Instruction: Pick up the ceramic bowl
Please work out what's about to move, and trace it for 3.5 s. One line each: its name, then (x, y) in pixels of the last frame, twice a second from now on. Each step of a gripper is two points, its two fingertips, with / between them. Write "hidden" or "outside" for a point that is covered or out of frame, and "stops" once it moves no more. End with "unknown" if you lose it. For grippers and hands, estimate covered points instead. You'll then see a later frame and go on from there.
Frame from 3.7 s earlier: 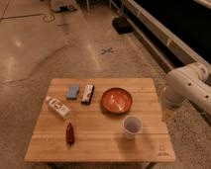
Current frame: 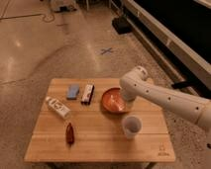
robot's right gripper: (124, 109)/(117, 94) (122, 110)/(115, 95) (121, 111)/(114, 97) (121, 109)/(113, 95) (123, 104)/(114, 90) (128, 110)/(118, 97) (128, 115)/(119, 105) (125, 111)/(123, 108)

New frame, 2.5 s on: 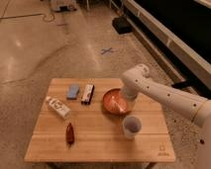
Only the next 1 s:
robot's right gripper: (128, 110)/(118, 97) (128, 115)/(119, 105) (125, 111)/(123, 108)

